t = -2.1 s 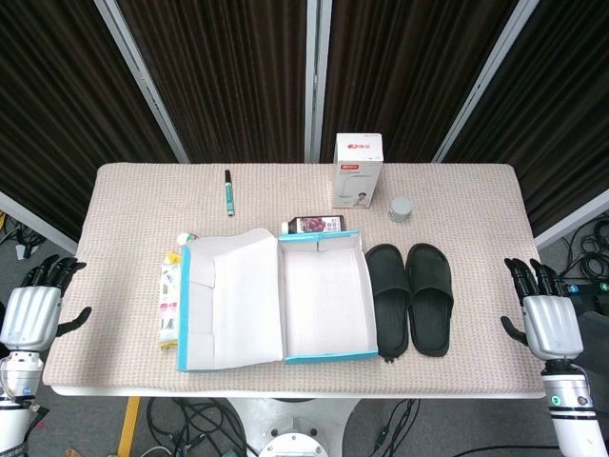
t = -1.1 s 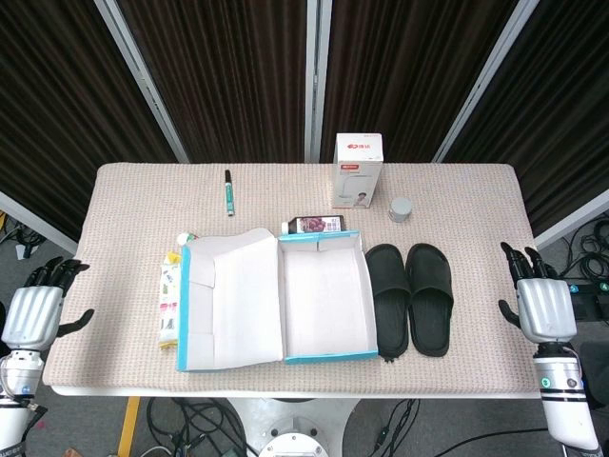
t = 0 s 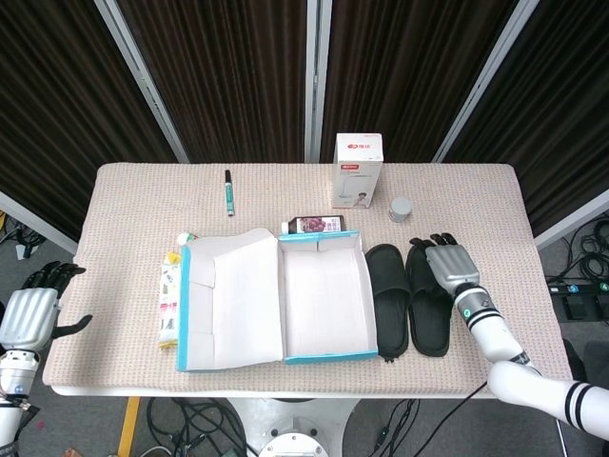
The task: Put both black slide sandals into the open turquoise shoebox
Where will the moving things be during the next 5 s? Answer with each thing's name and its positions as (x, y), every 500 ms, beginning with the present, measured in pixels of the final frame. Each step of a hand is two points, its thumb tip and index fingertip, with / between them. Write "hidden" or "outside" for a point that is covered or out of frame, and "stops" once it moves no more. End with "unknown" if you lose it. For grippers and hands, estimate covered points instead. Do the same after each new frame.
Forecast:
black slide sandal: (388, 301) (388, 301) (388, 301) (388, 300) (389, 302) (390, 301) (392, 288) (406, 276) (380, 279) (333, 285) (314, 284)
left robot hand: (91, 316)/(86, 269) (89, 319)/(84, 271) (90, 322)/(86, 274) (91, 325)/(88, 277) (93, 327)/(91, 279) (94, 327)/(92, 280) (97, 328)/(96, 280) (103, 326)/(103, 279) (101, 324)/(101, 276) (97, 324)/(96, 275) (94, 324)/(92, 276)
right robot hand: (424, 285)/(410, 241) (405, 283)/(391, 242) (401, 287)/(387, 247) (399, 288)/(387, 250) (399, 288)/(390, 259) (401, 288)/(392, 259) (409, 275)/(400, 242) (425, 268)/(411, 223) (402, 270)/(383, 221) (359, 280)/(337, 231) (338, 281)/(319, 234)

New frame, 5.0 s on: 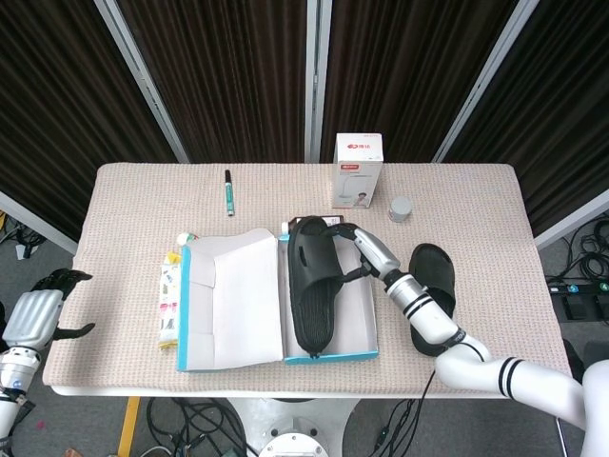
black slide sandal: (314, 284) (306, 294) (300, 292) (296, 291) (298, 294) (301, 297) (302, 301) stops
right robot hand: (338, 281)/(319, 234) (331, 289)/(311, 245) (324, 287)/(304, 243) (320, 286)/(302, 244) (322, 289)/(304, 248) (325, 292)/(308, 251) (326, 295)/(309, 254) (324, 299)/(298, 254) (321, 303)/(292, 252) (334, 296)/(308, 238) (385, 288)/(368, 225)

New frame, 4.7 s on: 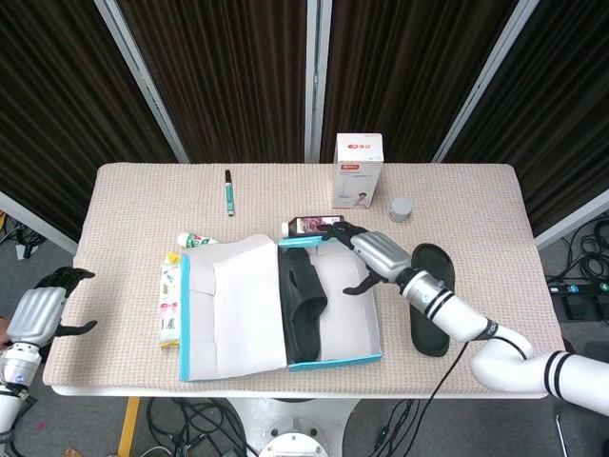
black slide sandal: (432, 300) (432, 300) (432, 300) (432, 300) (432, 300) (432, 300) (432, 300) (433, 300) (437, 294) (433, 279) (398, 273)
left robot hand: (96, 322)/(95, 275) (98, 313)/(96, 266) (99, 311)/(98, 265) (100, 313)/(100, 265) (98, 312)/(98, 265) (98, 313)/(99, 265) (99, 314)/(100, 268) (100, 315)/(101, 268) (103, 314)/(105, 268) (109, 311)/(111, 265) (109, 308)/(110, 261)
right robot hand: (344, 291)/(319, 229) (413, 286)/(401, 222) (448, 292)/(435, 231) (450, 297)/(437, 245) (442, 296)/(427, 248) (438, 294)/(422, 249) (438, 294)/(425, 256) (439, 292)/(427, 256) (445, 285)/(433, 247) (447, 273)/(434, 228) (417, 268)/(397, 216)

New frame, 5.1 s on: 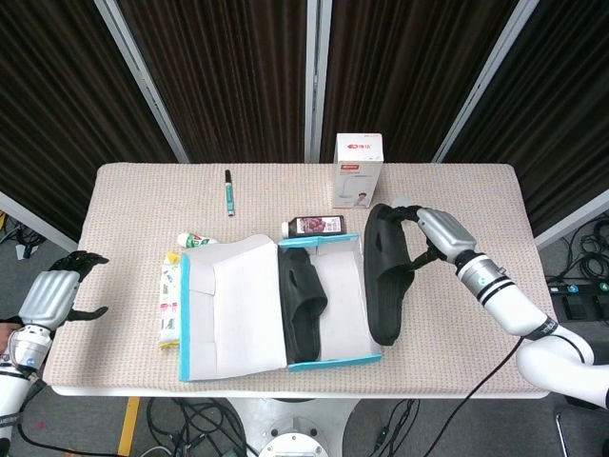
black slide sandal: (387, 273) (359, 287) (345, 295) (343, 297) (344, 297) (347, 295) (348, 298) stops
left robot hand: (108, 308)/(108, 260) (104, 307)/(104, 259) (102, 305)/(102, 257) (100, 304)/(100, 256) (102, 305)/(102, 258) (102, 305)/(102, 257) (102, 305)/(102, 258) (102, 305)/(101, 258) (102, 306)/(101, 258) (103, 304)/(103, 256) (99, 298)/(96, 250)
right robot hand: (407, 268)/(384, 216) (379, 277)/(351, 231) (364, 283)/(334, 240) (362, 285)/(331, 243) (362, 285)/(333, 244) (364, 283)/(335, 243) (364, 287)/(334, 247) (362, 290)/(329, 244) (360, 292)/(324, 240) (361, 289)/(324, 229) (412, 268)/(397, 200)

